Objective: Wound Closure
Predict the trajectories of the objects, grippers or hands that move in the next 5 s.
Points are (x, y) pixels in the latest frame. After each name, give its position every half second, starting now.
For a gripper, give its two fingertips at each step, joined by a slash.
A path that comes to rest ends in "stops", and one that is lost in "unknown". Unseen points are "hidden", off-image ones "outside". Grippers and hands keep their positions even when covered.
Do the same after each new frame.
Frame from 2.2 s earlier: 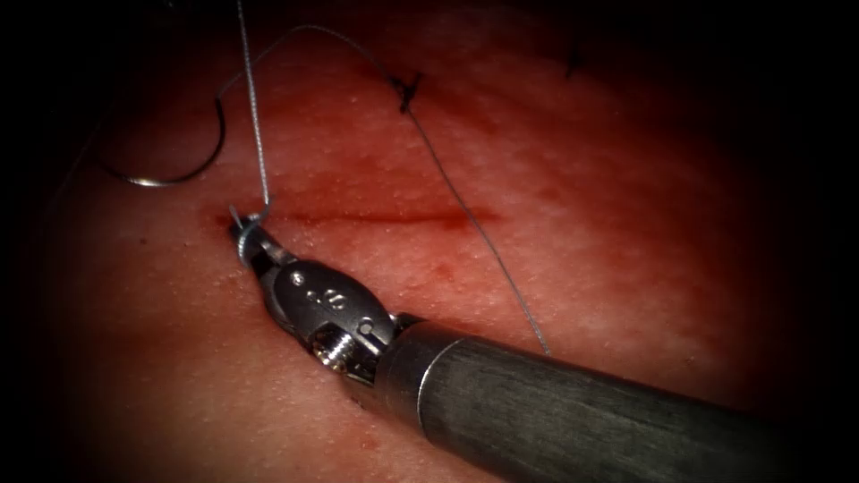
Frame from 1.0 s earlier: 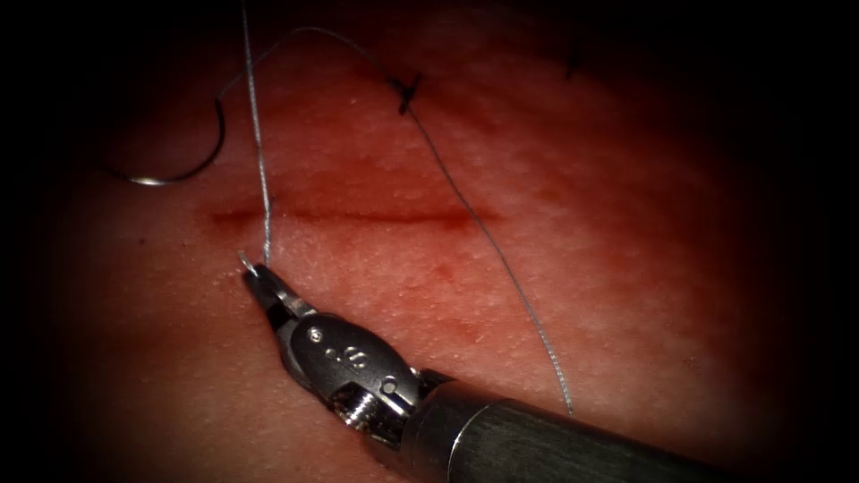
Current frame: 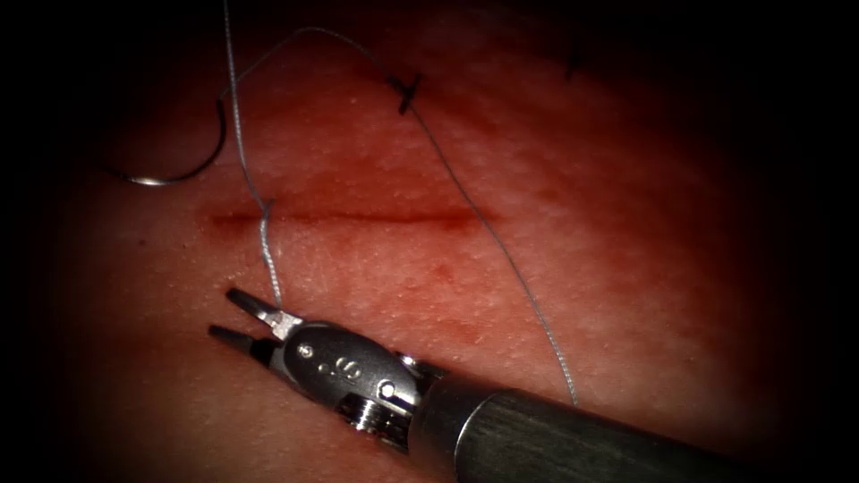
blue-gray suture thread: (244, 166) (247, 175) (251, 183) (250, 189) (248, 195) (256, 197) (262, 197) (264, 205) (267, 212) (271, 224) (275, 235)
left gripper: outside outside outside (169, 165)/(172, 183) (213, 225)/(213, 242) (228, 235)/(229, 251) (227, 214)/(229, 229) (225, 198)/(226, 213) (222, 182)/(224, 198) stops
right gripper: (209, 330)/(228, 291) (230, 283)/(242, 254) (251, 235)/(256, 217) (248, 203)/(250, 191) (202, 189)/(205, 176) (167, 173)/(169, 160) (175, 180)/(176, 168) (199, 205)/(195, 193) (223, 230)/(215, 218) (268, 277)/(227, 243) (303, 318)/(239, 273)

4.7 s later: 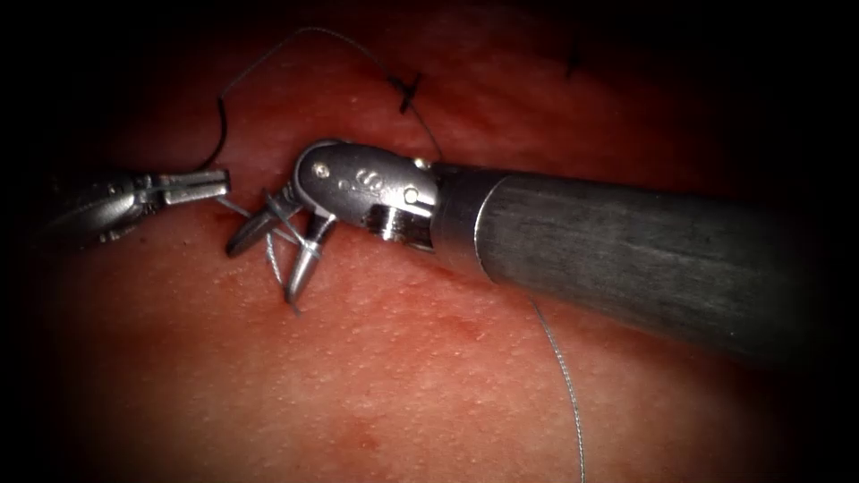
blue-gray suture thread: (272, 229) (277, 239) (272, 235) (259, 247) (249, 279) (246, 315) (245, 314) (246, 309) (249, 295) (251, 269) (260, 241)
left gripper: (227, 176)/(228, 190) (224, 178)/(225, 193) (227, 189)/(228, 204) (217, 271)/(217, 287) (218, 386)/(218, 402) outside outside outside (174, 364)/(174, 382) (202, 277)/(202, 296) (250, 189)/(250, 207)
right gripper: (291, 302)/(230, 252) (310, 329)/(246, 287) (306, 315)/(244, 282) (277, 279)/(247, 263) (256, 248)/(246, 241) (267, 217)/(257, 209) (263, 192)/(256, 183) (265, 180)/(261, 167) (308, 160)/(316, 121) (277, 196)/(295, 131) (226, 229)/(241, 175)

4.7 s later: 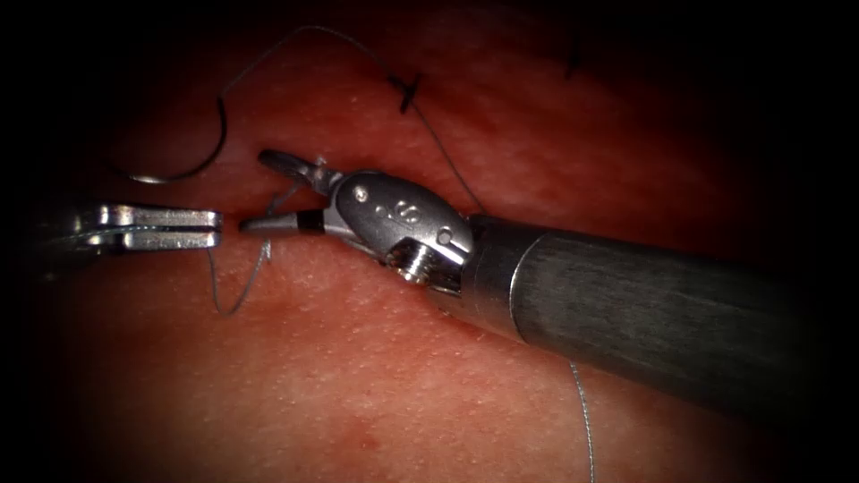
blue-gray suture thread: (251, 258) (266, 229) (282, 201) (279, 212) (279, 223) (280, 224) (284, 224) (283, 226) (272, 227) (256, 202) (254, 167)
left gripper: (220, 219)/(220, 239) (270, 169)/(270, 186) (319, 119)/(319, 134) (271, 190)/(269, 203) (253, 248)/(253, 262) (259, 238)/(259, 253) (268, 236)/(268, 251) (269, 235)/(269, 250) (246, 210)/(246, 225) (242, 116)/(242, 130) (261, 27)/(263, 38)
right gripper: (240, 227)/(260, 156) (216, 231)/(228, 188) (192, 235)/(196, 221) (231, 198)/(238, 184) (236, 185)/(258, 167) (233, 193)/(290, 174) (259, 176)/(313, 169) (268, 174)/(299, 171) (242, 191)/(253, 184) (232, 202)/(243, 194) (239, 221)/(251, 213)

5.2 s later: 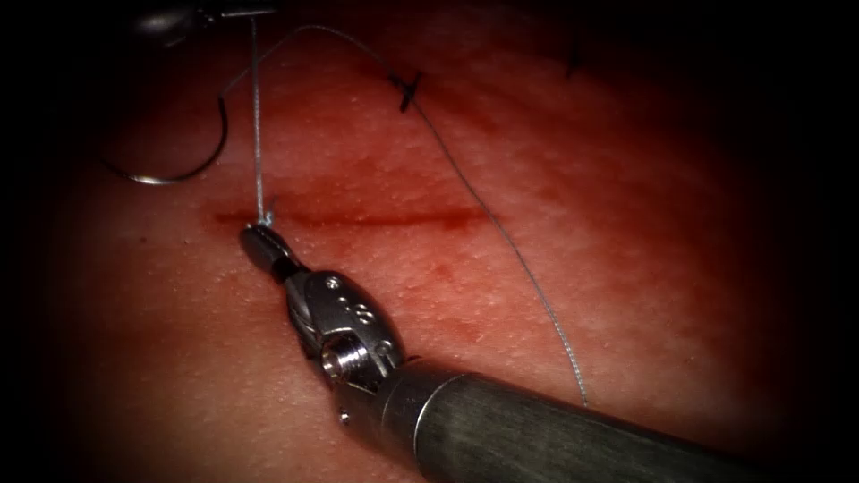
blue-gray suture thread: (258, 154) (267, 150) (285, 148) (281, 149) (275, 153) (265, 157) (253, 159) (242, 161) (255, 158) stops
right gripper: (243, 232)/(255, 224) (250, 247)/(262, 239) (270, 241)/(281, 233) (267, 258)/(278, 250) (261, 273)/(272, 264) (253, 295)/(268, 280) (246, 320)/(268, 296) (239, 345)/(268, 311) (270, 255)/(326, 196) (231, 190)/(283, 136) (207, 183)/(257, 126)

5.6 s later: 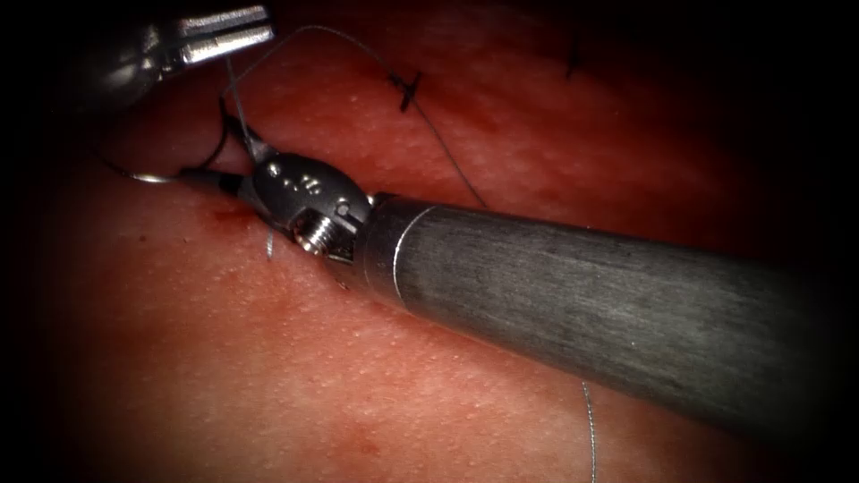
blue-gray suture thread: (256, 166) (252, 174) (246, 182) (274, 209) stops
left gripper: (264, 12)/(271, 34) (234, 41)/(241, 63) (196, 78)/(204, 101) (170, 123)/(179, 148) (176, 431)/(183, 443) (200, 347)/(209, 386) (223, 262)/(235, 329) (259, 211)/(277, 290) (301, 213)/(321, 273) (318, 220)/(328, 256) (322, 231)/(327, 251)
right gripper: (179, 173)/(225, 115) (189, 177)/(236, 118) (203, 181)/(248, 121) (289, 294)/(331, 224) (349, 313)/(392, 241) (358, 304)/(402, 232) (368, 295)/(412, 222) (373, 277)/(417, 204) (373, 258)/(417, 185) (370, 257)/(414, 185) (363, 258)/(408, 186)

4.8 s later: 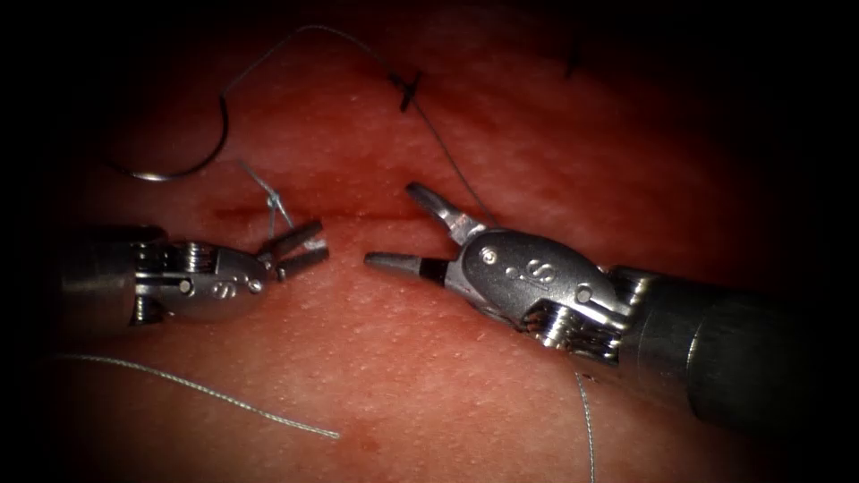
left gripper: (321, 225)/(327, 252) (325, 240)/(327, 250) (289, 226)/(292, 237) (254, 212)/(256, 224) (252, 208)/(255, 223) (254, 203)/(256, 216) (255, 197)/(258, 209) (251, 204)/(254, 216) (207, 225)/(209, 239) (165, 234)/(168, 246) (123, 244)/(125, 256)
right gripper: (365, 258)/(409, 186) (361, 258)/(405, 185) (334, 248)/(368, 175) (307, 239)/(330, 165) (246, 227)/(263, 156) (219, 221)/(230, 152) (192, 216)/(196, 149) (180, 233)/(174, 196) (203, 248)/(217, 172) (309, 224)/(332, 140) (348, 214)/(374, 127)

